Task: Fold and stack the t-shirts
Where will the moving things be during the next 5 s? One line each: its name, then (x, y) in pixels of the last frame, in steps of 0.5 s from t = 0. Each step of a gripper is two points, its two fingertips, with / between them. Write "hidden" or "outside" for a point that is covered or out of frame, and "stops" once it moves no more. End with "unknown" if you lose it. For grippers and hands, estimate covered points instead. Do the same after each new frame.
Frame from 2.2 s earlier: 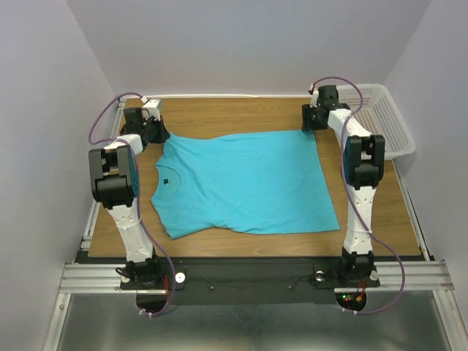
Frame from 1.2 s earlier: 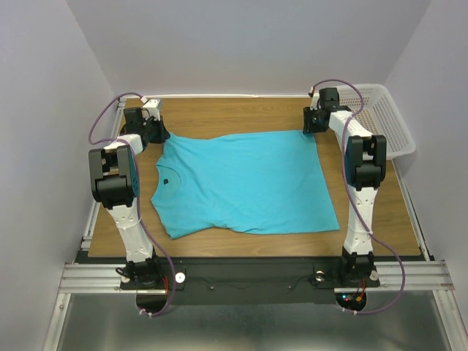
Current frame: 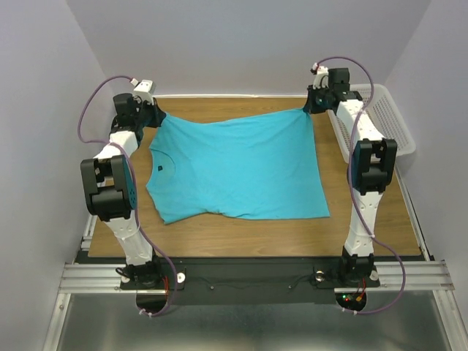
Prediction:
turquoise t-shirt: (237, 167) (234, 137) (233, 119) (237, 101) (236, 129) (236, 162) (236, 171) (235, 164) stops
robot's left gripper: (165, 114)/(165, 114) (149, 91)/(149, 91) (139, 77)/(139, 77) (109, 55)/(109, 55) (98, 50)/(98, 50) (156, 120)/(156, 120) (161, 119)/(161, 119) (162, 113)/(162, 113) stops
robot's right gripper: (305, 109)/(305, 109) (322, 82)/(322, 82) (332, 64)/(332, 64) (372, 11)/(372, 11) (377, 20)/(377, 20) (314, 111)/(314, 111) (305, 120)/(305, 120) (307, 111)/(307, 111) (306, 116)/(306, 116) (308, 116)/(308, 116) (306, 120)/(306, 120)

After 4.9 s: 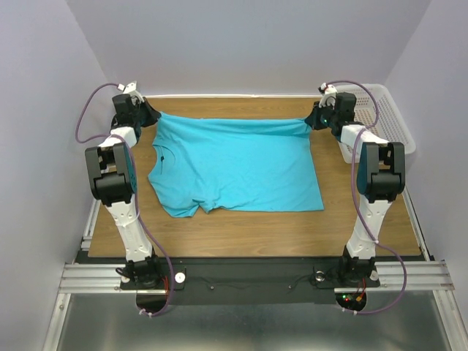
robot's left gripper: (160, 114)/(160, 114) (162, 118)/(162, 118) (162, 118)/(162, 118) (161, 114)/(161, 114) (159, 120)/(159, 120) (162, 117)/(162, 117) (161, 117)/(161, 117) (160, 117)/(160, 117) (159, 120)/(159, 120) (161, 123)/(161, 123) (161, 125)/(161, 125)

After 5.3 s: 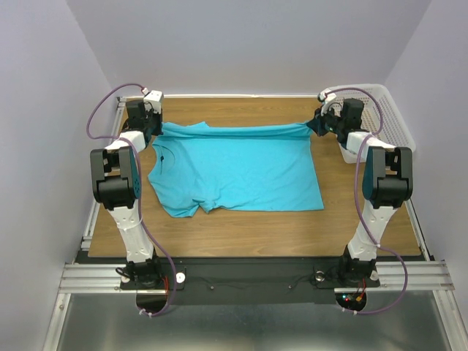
robot's left gripper: (161, 125)/(161, 125) (161, 125)/(161, 125) (162, 126)/(162, 126) (162, 129)/(163, 129) (145, 118)/(165, 120) (152, 108)/(167, 105) (168, 124)/(181, 121) (172, 125)/(182, 124) (180, 126)/(181, 126) (179, 121)/(179, 121) (182, 138)/(182, 138)
robot's right gripper: (308, 123)/(308, 123) (308, 119)/(308, 119) (309, 120)/(309, 120) (307, 129)/(309, 128) (307, 123)/(315, 117) (298, 141)/(304, 137) (297, 149)/(302, 146) stops

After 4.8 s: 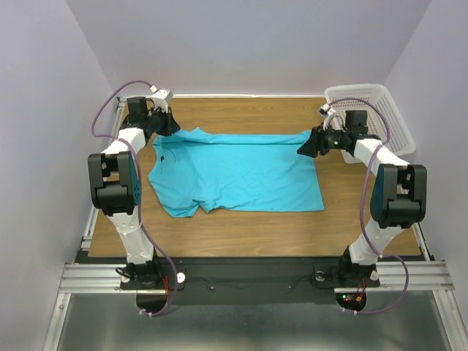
robot's left gripper: (180, 127)/(180, 127) (177, 143)/(180, 143) (167, 112)/(182, 114) (192, 132)/(205, 133) (188, 125)/(201, 126) (187, 125)/(199, 127) (190, 130)/(200, 132) (196, 130)/(198, 131) (198, 128)/(198, 128) (196, 127)/(196, 127) (202, 155)/(202, 155)

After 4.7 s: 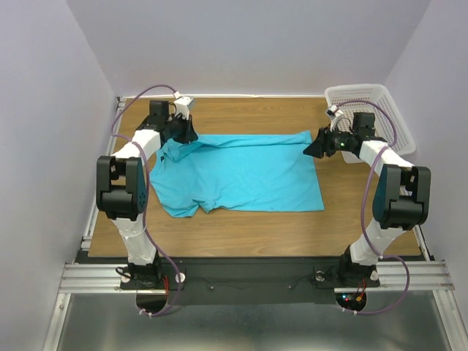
robot's left gripper: (198, 138)/(198, 138) (202, 157)/(202, 157) (198, 159)/(198, 159) stops
robot's right gripper: (303, 151)/(309, 148) (305, 151)/(311, 148) (305, 151)/(311, 148) (305, 151)/(312, 149) (305, 123)/(314, 122) (305, 133)/(313, 133) (308, 133)/(308, 133) (310, 132)/(310, 132) (311, 137)/(311, 137) (313, 142)/(313, 142) (314, 147)/(314, 147)

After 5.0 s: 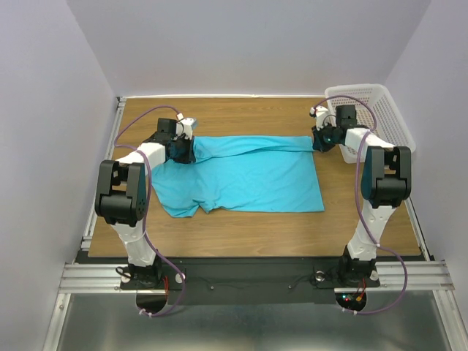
robot's left gripper: (196, 160)/(196, 160) (196, 161)/(196, 161) (196, 160)/(196, 160) (196, 158)/(196, 158) (160, 133)/(180, 131) (169, 141)/(180, 134) (172, 150)/(180, 141) (176, 149)/(182, 143) (179, 145)/(179, 145) (185, 161)/(185, 161) (193, 170)/(193, 170)
robot's right gripper: (314, 147)/(314, 147) (315, 150)/(316, 149) (314, 144)/(315, 143) (306, 146)/(307, 145) (305, 145)/(307, 145) (303, 152)/(305, 151) (303, 155)/(305, 154) stops

